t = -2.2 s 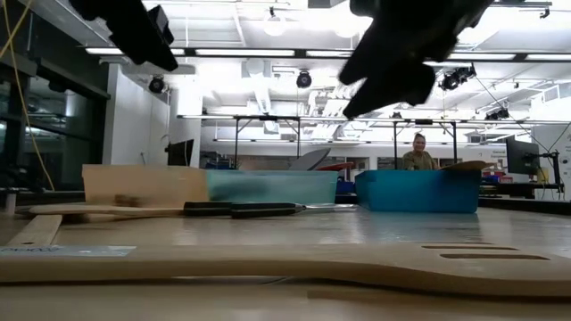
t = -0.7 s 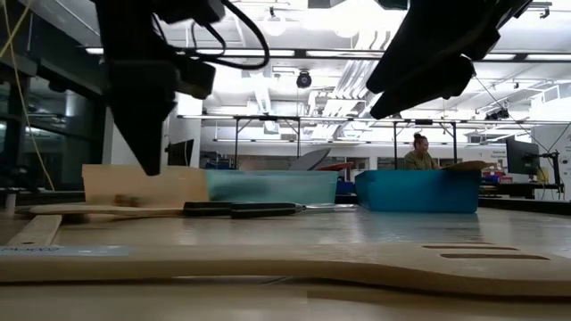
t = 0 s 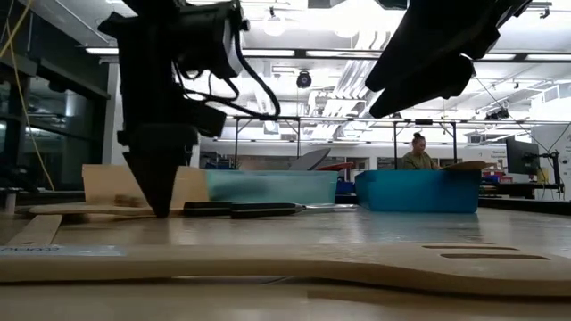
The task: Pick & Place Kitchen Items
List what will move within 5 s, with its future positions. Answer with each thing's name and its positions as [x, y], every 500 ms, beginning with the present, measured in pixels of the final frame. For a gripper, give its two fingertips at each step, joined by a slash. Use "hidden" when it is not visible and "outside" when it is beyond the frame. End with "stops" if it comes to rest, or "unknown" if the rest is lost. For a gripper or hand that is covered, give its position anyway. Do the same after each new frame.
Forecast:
plain wooden spoon: [143, 211] [139, 211] [135, 211] [131, 211] [125, 210] [119, 209] [118, 209] [118, 209] [118, 209] [118, 209] [100, 206]
wooden utensil with flat handle: [36, 232] [35, 231] [35, 231] [32, 229] [24, 226] [16, 222] [14, 221] [14, 221] [14, 221] [14, 221] hidden
robot's left gripper: [156, 201]/[162, 211] [152, 209]/[165, 215] [154, 210]/[162, 214] [156, 212]/[160, 213] [150, 212]/[153, 214] [139, 187]/[140, 187] [148, 185]/[148, 185] [158, 189]/[159, 194] [133, 218]/[134, 223] [121, 226]/[121, 228] [120, 205]/[119, 206]

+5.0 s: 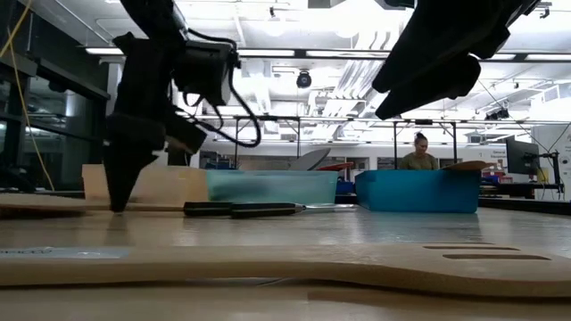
plain wooden spoon: [100, 206] [100, 199] [107, 193] [128, 147] [149, 101] [170, 55] [185, 51] [198, 48] [205, 45] [205, 43] [222, 55]
robot's left gripper: [120, 205]/[119, 206] [115, 199]/[114, 200] [114, 195]/[113, 195] [139, 159]/[138, 157] [182, 117]/[181, 111] [216, 51]/[212, 42] [214, 55]/[210, 46] [249, 29]/[246, 20] [253, 26]/[249, 16] [253, 26]/[250, 16] [251, 37]/[244, 19]
robot's right gripper: [378, 91]/[381, 116] [385, 89]/[386, 114] [378, 91]/[382, 112] [350, 105]/[363, 120] [293, 104]/[314, 122] [256, 47]/[277, 66] [339, 57]/[347, 78] [305, 8]/[309, 40] outside/[278, 0] outside outside

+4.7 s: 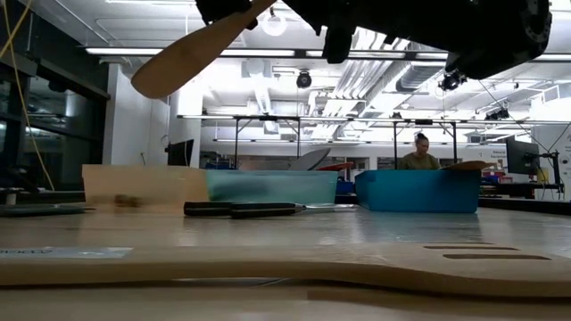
plain wooden spoon: [203, 43] [234, 62] [352, 91] [388, 101] [410, 113] [393, 128] [391, 137] [388, 146] [388, 155] [396, 158] [395, 171]
robot's left gripper: [253, 26]/[249, 16] [252, 50]/[246, 26] [238, 65]/[236, 43] [246, 60]/[245, 37] [254, 54]/[256, 31] [256, 53]/[258, 29] [258, 51]/[260, 27] [257, 52]/[259, 28] [255, 53]/[258, 29] [253, 55]/[256, 31] [251, 56]/[255, 32]
robot's right gripper: outside outside [349, 32]/[356, 33] [403, 77]/[410, 76] [394, 94]/[401, 95] [386, 111]/[392, 111] [385, 128]/[390, 128] [380, 150]/[397, 151] [383, 161]/[400, 162] [396, 158]/[413, 158] [412, 161]/[429, 160]

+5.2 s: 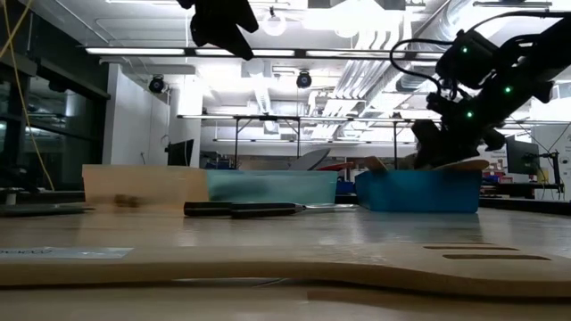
robot's left gripper: [250, 57]/[254, 33] [250, 57]/[254, 33] [247, 60]/[251, 36] [226, 72]/[228, 50] [220, 69]/[220, 45] [195, 44]/[180, 7] [162, 20]/outside [124, 47]/outside [60, 133]/outside outside outside
robot's right gripper: [416, 166]/[433, 165] [417, 166]/[435, 165] [410, 137]/[426, 142] [403, 109]/[413, 120] [405, 94]/[410, 108] [415, 76]/[413, 94] [434, 58]/[425, 83] [443, 48]/[432, 76] [448, 68]/[438, 94] [448, 71]/[440, 98] [445, 76]/[437, 103]

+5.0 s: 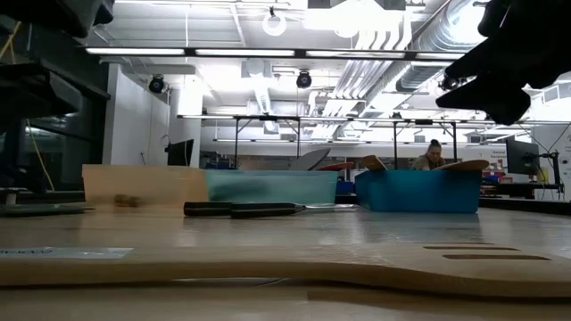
slotted wooden spatula: [301, 267] [301, 267] [305, 263] [309, 258] [314, 254] [317, 250] [315, 245] [294, 236] [272, 226] [251, 92] [228, 11]
robot's left gripper: outside outside [4, 229]/outside [56, 227]/outside [108, 222]/[31, 238] [91, 251]/[28, 271] [68, 262]/[44, 270] [67, 253]/[47, 258] [88, 206]/[72, 209] [138, 107]/[130, 107] [199, 35]/[195, 32]
robot's right gripper: [445, 76]/[437, 103] [444, 79]/[436, 106] [444, 78]/[436, 105] [444, 78]/[436, 105] [445, 78]/[436, 105] [444, 78]/[436, 105] [444, 78]/[436, 105] [445, 78]/[436, 105] [448, 77]/[438, 106] [445, 80]/[436, 106] [415, 69]/[408, 93]

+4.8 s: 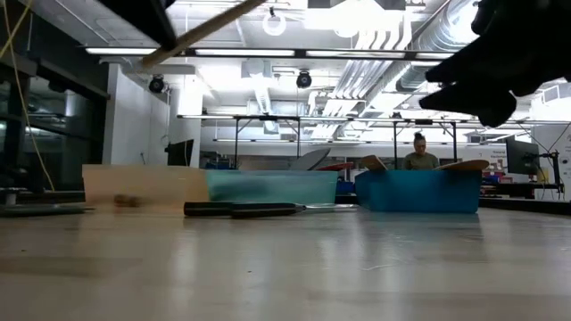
slotted wooden spatula: [243, 9] [207, 13] [238, 12] [264, 12] [269, 12] [317, 8] [373, 41] [383, 93] [382, 128] [393, 142] [403, 157]
robot's left gripper: [180, 52]/[176, 50] [219, 14]/[216, 11] [255, 8]/[253, 2] [263, 22]/[261, 17] [264, 28]/[262, 24] [258, 43]/[254, 34] [240, 66]/[240, 56] stops
robot's right gripper: [427, 82]/[421, 105] [407, 37]/[396, 67] outside outside outside outside [360, 32]/[365, 31] [370, 100]/[374, 97] [373, 140]/[373, 136] [385, 157]/[383, 152] [398, 169]/[393, 163]

